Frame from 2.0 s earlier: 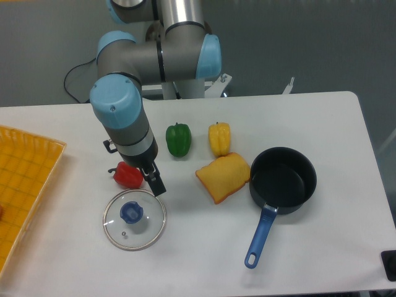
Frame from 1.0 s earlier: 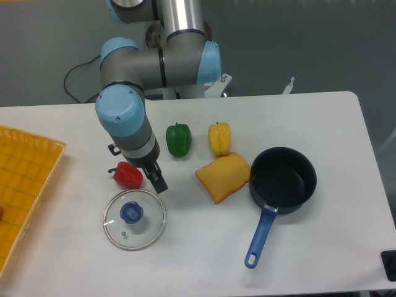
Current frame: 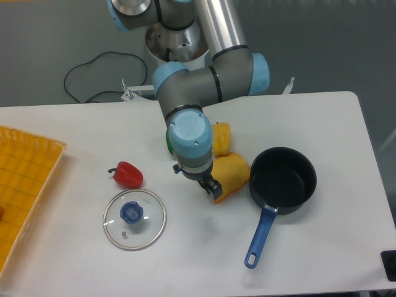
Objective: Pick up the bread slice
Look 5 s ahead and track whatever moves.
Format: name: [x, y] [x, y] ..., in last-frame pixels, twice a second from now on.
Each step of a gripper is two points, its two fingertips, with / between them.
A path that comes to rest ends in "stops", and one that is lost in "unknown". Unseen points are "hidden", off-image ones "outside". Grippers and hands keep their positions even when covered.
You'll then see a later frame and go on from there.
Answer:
gripper: [209, 192]/[187, 167] [221, 192]/[199, 169] [225, 193]/[204, 169] [225, 193]/[205, 170] [232, 192]/[210, 169] [229, 189]/[209, 167] [228, 190]/[208, 168] [228, 191]/[207, 169] [225, 194]/[205, 172] stops

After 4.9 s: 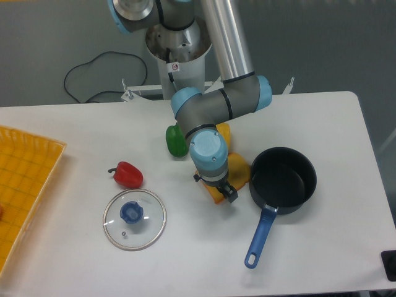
gripper: [227, 195]/[207, 173] [227, 195]/[207, 174] [227, 196]/[207, 174] [224, 193]/[211, 180] [221, 191]/[216, 185] [224, 193]/[218, 187] [227, 196]/[206, 174] [227, 196]/[206, 175] [226, 197]/[205, 175] [223, 196]/[210, 182] [218, 189]/[218, 189]

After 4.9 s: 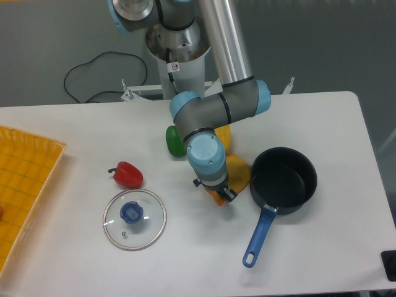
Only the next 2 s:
bread slice: [226, 178] [226, 177] [222, 175] [206, 170] [194, 166]
gripper: [218, 189]/[218, 189] [219, 189]/[219, 189] [218, 185]/[218, 185] [188, 178]/[188, 178] [180, 176]/[180, 176]

